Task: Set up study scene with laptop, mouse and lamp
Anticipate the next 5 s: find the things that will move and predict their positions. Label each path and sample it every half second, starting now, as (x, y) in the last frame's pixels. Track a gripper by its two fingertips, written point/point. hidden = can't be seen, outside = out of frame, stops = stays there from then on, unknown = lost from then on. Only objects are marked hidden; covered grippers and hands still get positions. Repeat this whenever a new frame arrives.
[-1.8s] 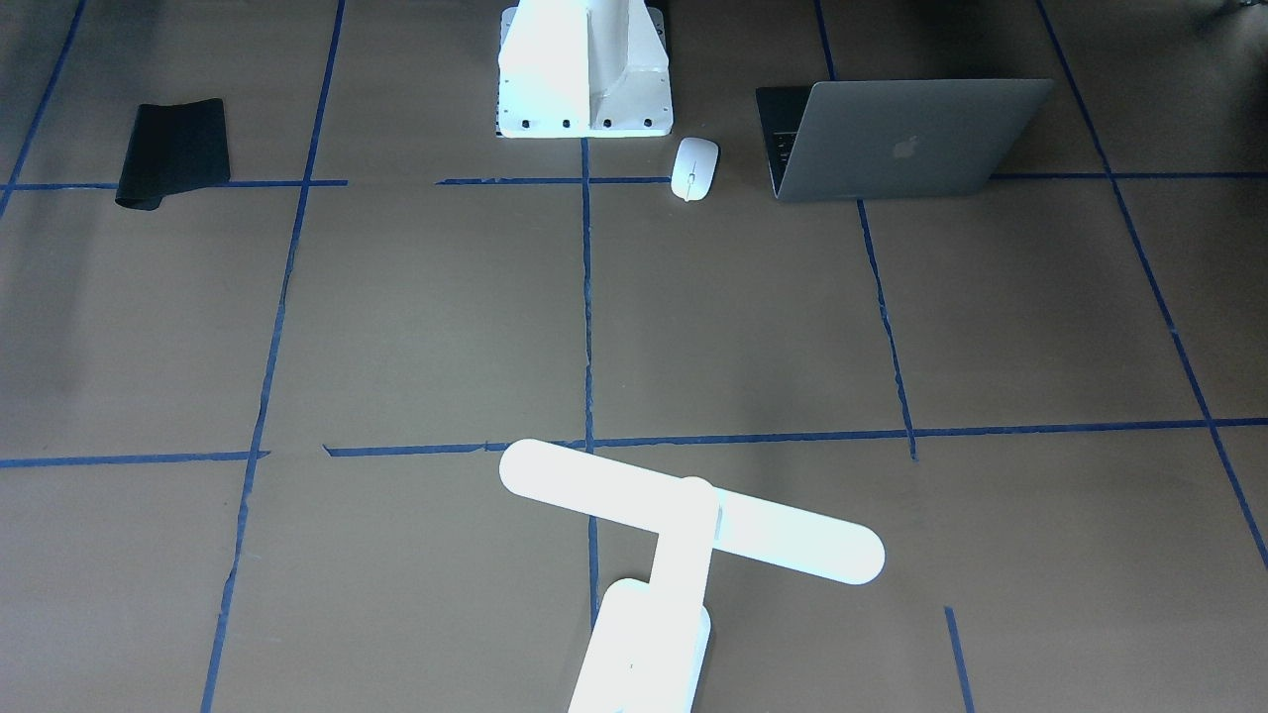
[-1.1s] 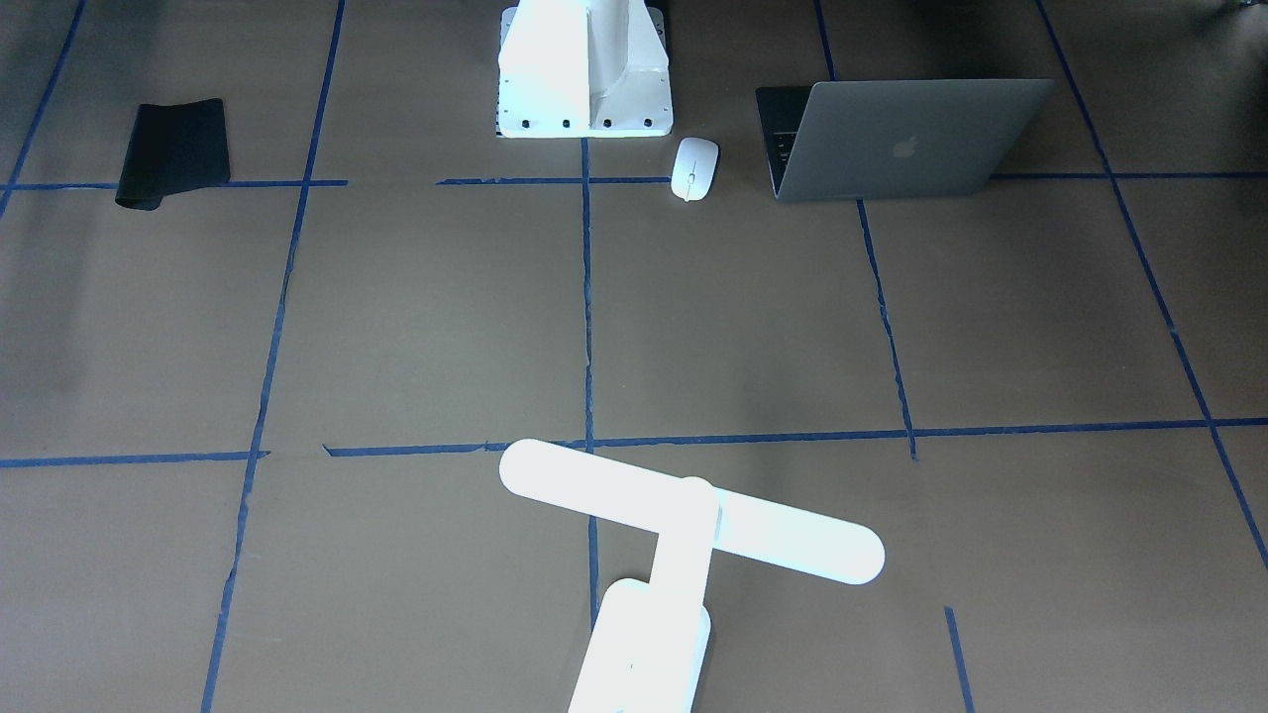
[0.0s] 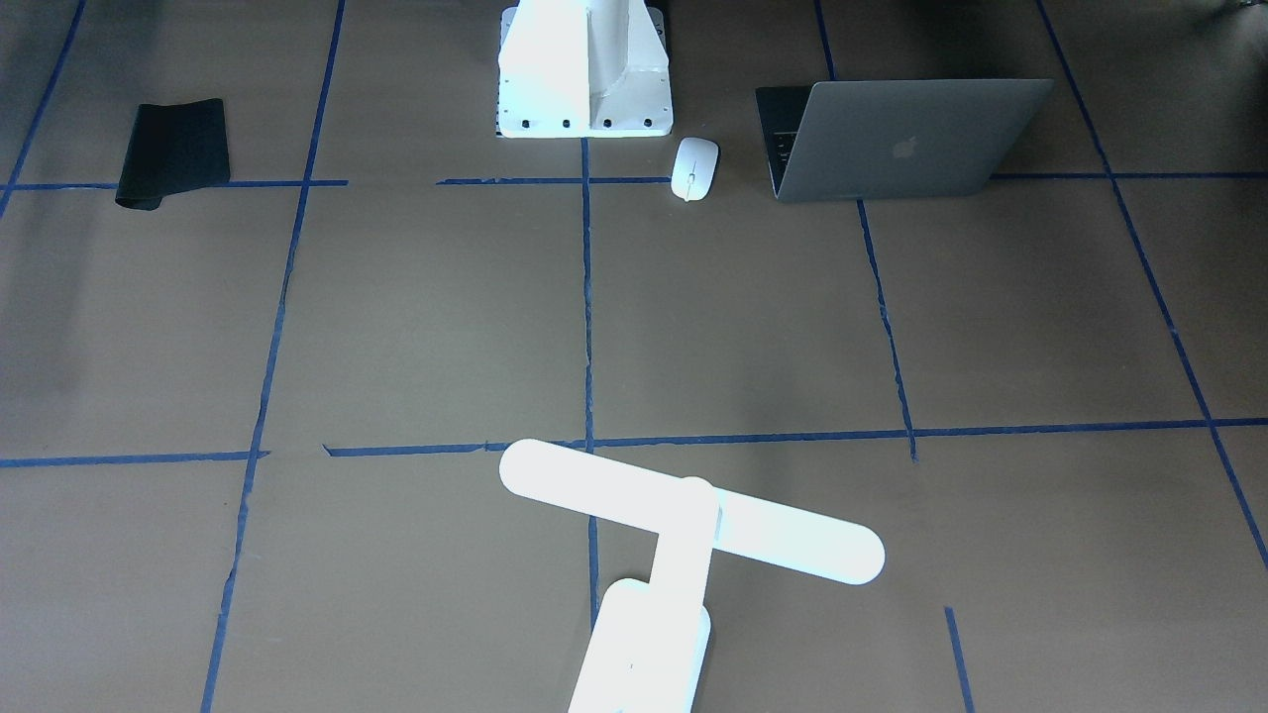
robot's left gripper: outside outside outside/(1266, 184) (1249, 177)/(1190, 160) (1130, 119)/(1075, 121) (1036, 68)/(989, 100) (975, 51)/(949, 99) (940, 46)/(929, 96) (918, 61)/(913, 106) (924, 78)/(922, 102) (950, 101)/(951, 104)

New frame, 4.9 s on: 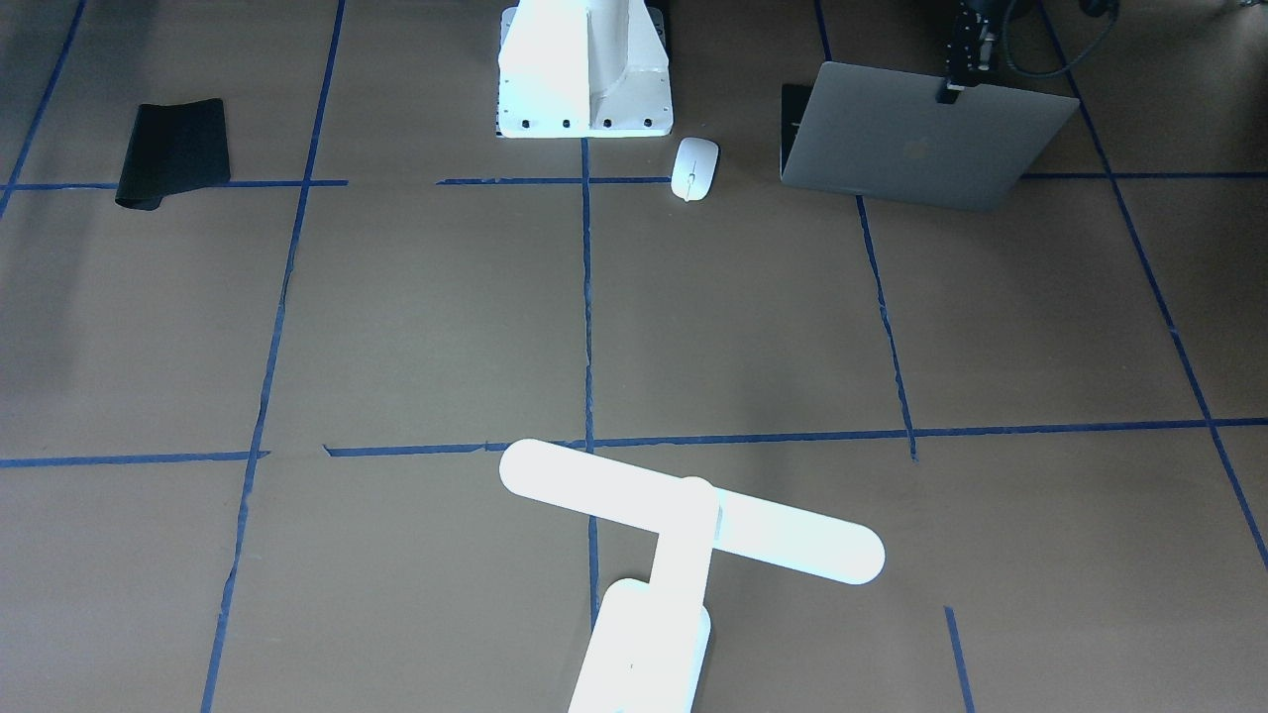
grey laptop: (919, 135) (913, 182) (906, 230) (814, 273) (711, 316) (614, 357) (604, 368) (601, 376) stops
robot's left gripper: (945, 99)/(945, 102) (978, 125)/(979, 128) (936, 186)/(937, 188) (859, 276)/(860, 279) (733, 311)/(733, 314) (616, 339)/(616, 343) (603, 367)/(603, 370) (610, 379)/(610, 383) (598, 368)/(593, 389) (604, 345)/(590, 386) (648, 277)/(635, 312)

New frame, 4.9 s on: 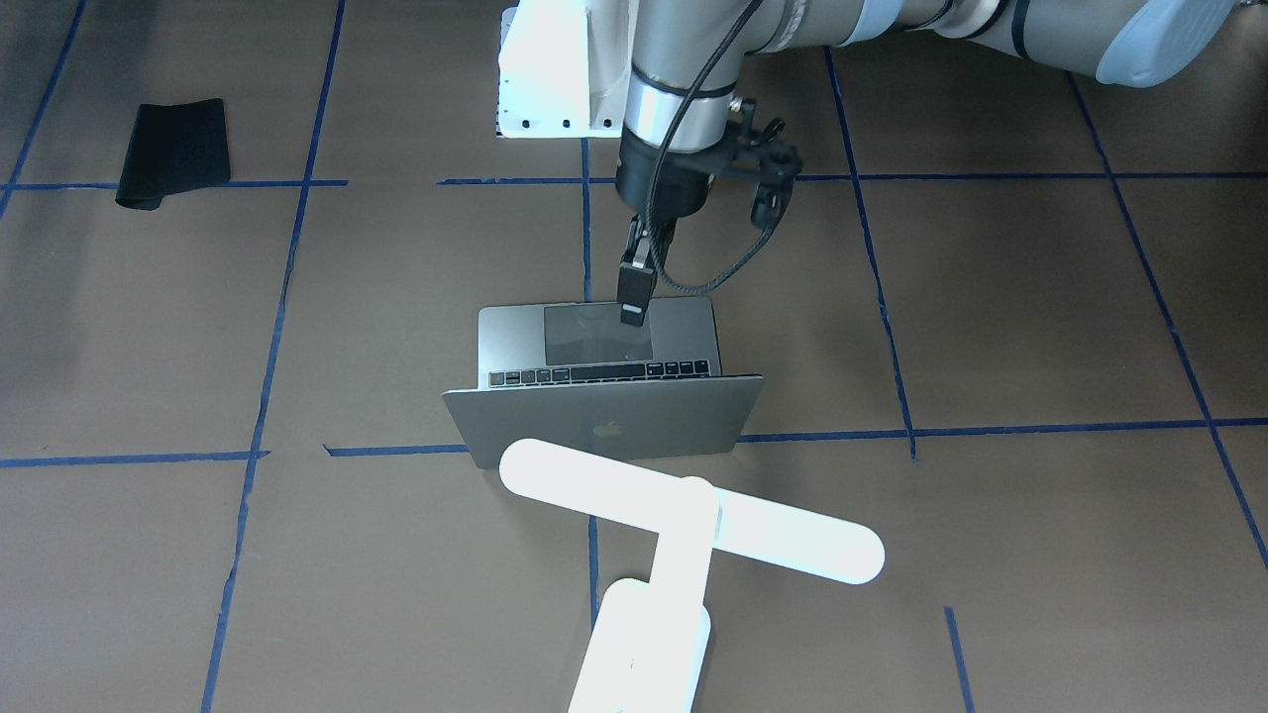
black mouse pad: (174, 153) (174, 153) (174, 153) (174, 153) (174, 153) (174, 153) (174, 153) (178, 155) (190, 164) (202, 173) (236, 216)
robot's left gripper: (645, 284)/(632, 319) (660, 222)/(638, 263) (701, 169)/(658, 202) (712, 146)/(661, 166) (734, 140)/(677, 153) (761, 136)/(700, 139) (752, 126)/(693, 128) stops
robot's right gripper: outside outside (24, 221)/outside (66, 175)/(4, 179) (113, 169)/(50, 173) (145, 171)/(84, 176) (172, 172)/(115, 174) (164, 169)/(119, 172) (144, 168)/(143, 168) (144, 163)/(143, 163) (189, 211)/(189, 212)

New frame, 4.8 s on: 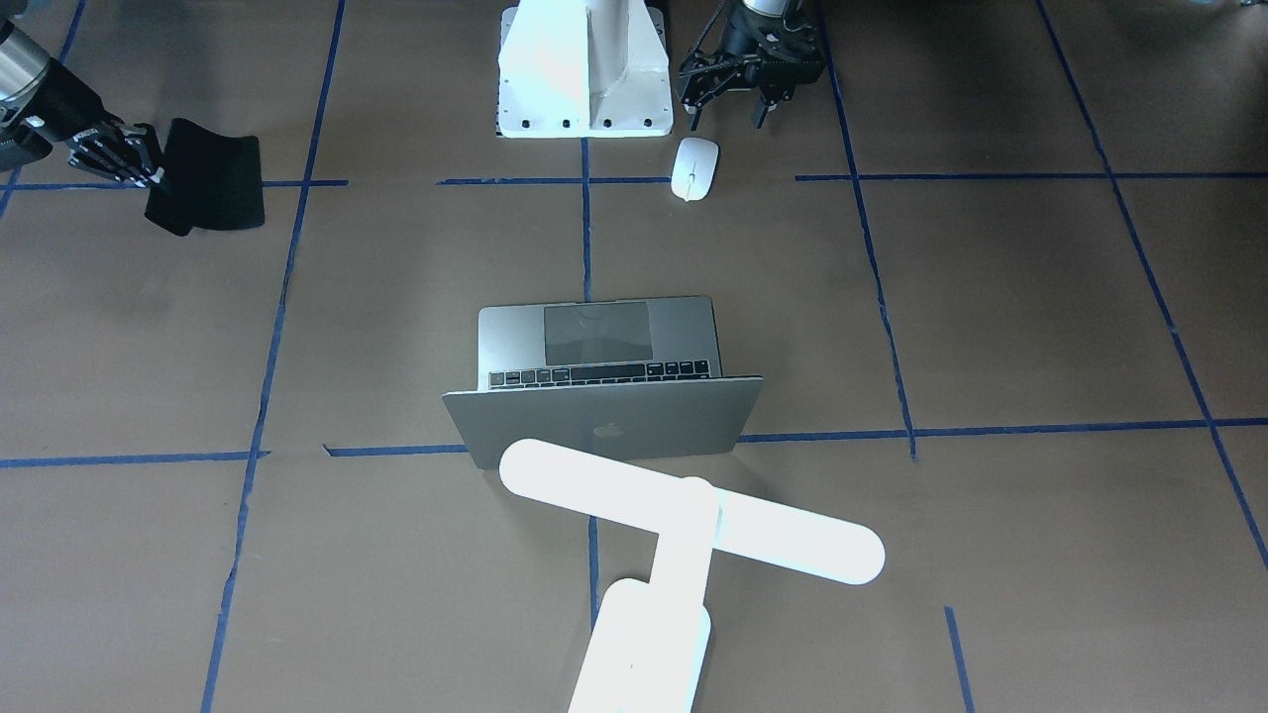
black mouse pad: (208, 178) (267, 258) (327, 339) (367, 388) (377, 402) (374, 407) stops
robot's left gripper: (751, 125)/(692, 128) (753, 129)/(693, 131) (755, 132)/(695, 133) (765, 137)/(702, 133) (768, 140)/(705, 134) (761, 158)/(701, 143) (727, 164)/(670, 147) stops
robot's right gripper: (165, 182)/(164, 182) (222, 256)/(222, 256) (279, 341)/(278, 341) (336, 406)/(335, 406) (351, 417)/(343, 417) (322, 422)/(278, 421) (251, 417)/(198, 419) stops

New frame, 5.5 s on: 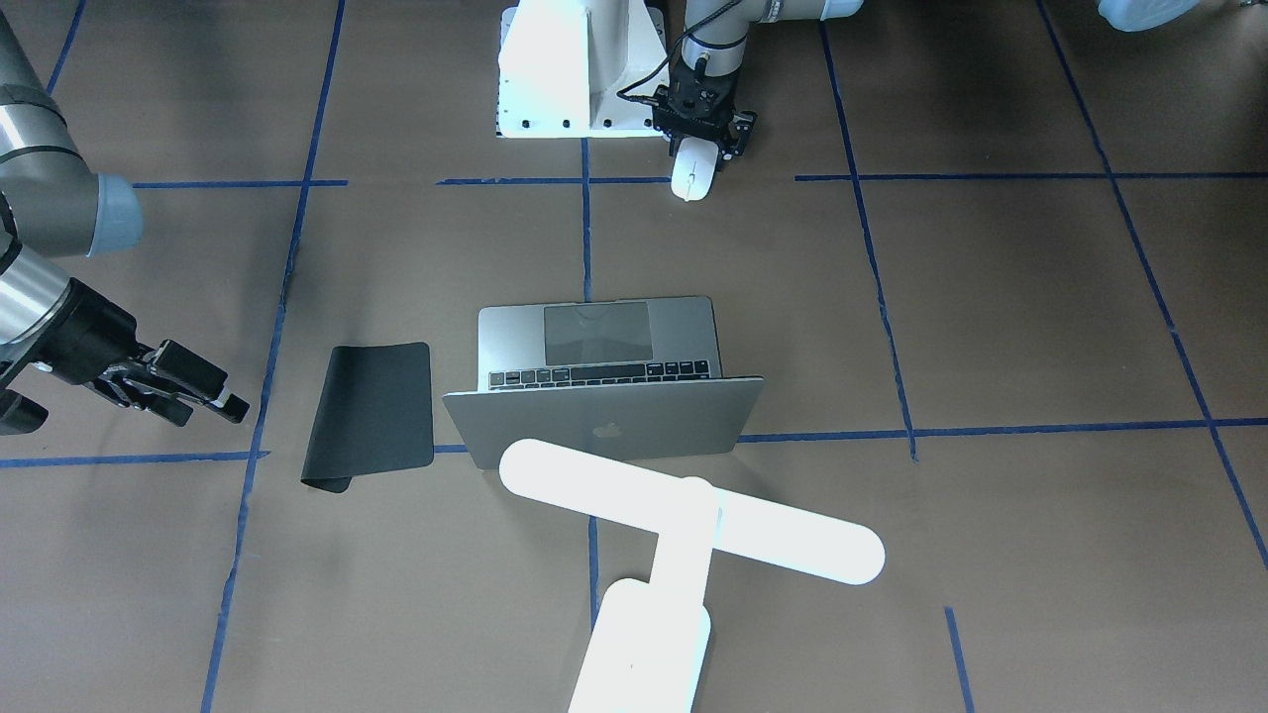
white computer mouse: (693, 168) (691, 167) (653, 179) (590, 201) (526, 227) (451, 290) (376, 353) (365, 381) (368, 386) stops
robot's left gripper: (716, 166)/(674, 153) (712, 165)/(675, 153) (683, 162)/(644, 149) (619, 186)/(577, 173) (531, 235)/(486, 224) (437, 300)/(389, 291) (405, 349)/(357, 342) (396, 372)/(347, 367) (398, 380)/(348, 375) (400, 381)/(349, 376) (402, 376)/(333, 369)
robot's right gripper: (246, 412)/(193, 415) (243, 406)/(191, 409) (216, 394)/(165, 398) (140, 381)/(91, 387) (96, 372)/(45, 378) (85, 365)/(34, 370) (82, 362)/(33, 368) (82, 362)/(32, 367) (83, 363)/(33, 368) (82, 358)/(33, 364) (83, 352)/(33, 361)

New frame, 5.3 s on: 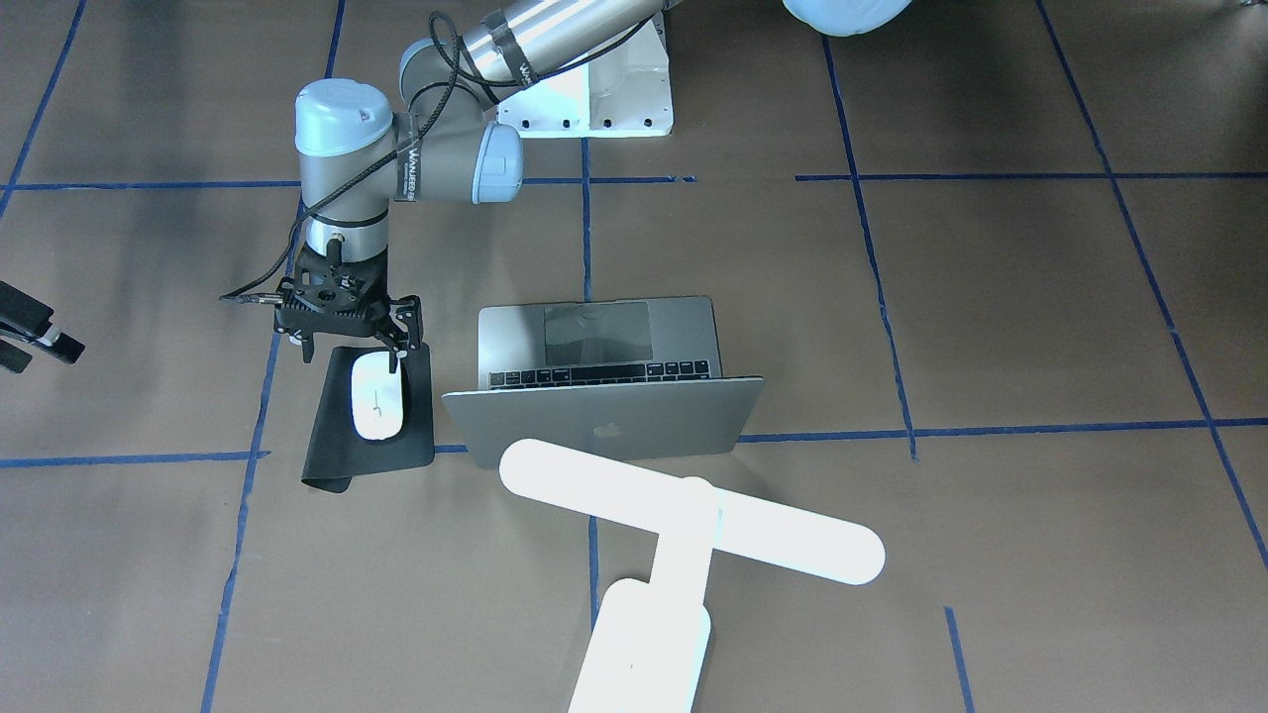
robot's left gripper: (392, 367)/(316, 357) (427, 328)/(351, 315) (496, 296)/(422, 281) (628, 264)/(557, 242) (807, 280)/(735, 258) (1066, 312)/(984, 291) outside/(1232, 281) outside outside outside outside
robot's right gripper: (81, 352)/(31, 360) (78, 352)/(29, 361) (66, 355)/(17, 362) (31, 359)/outside outside outside outside outside outside outside outside

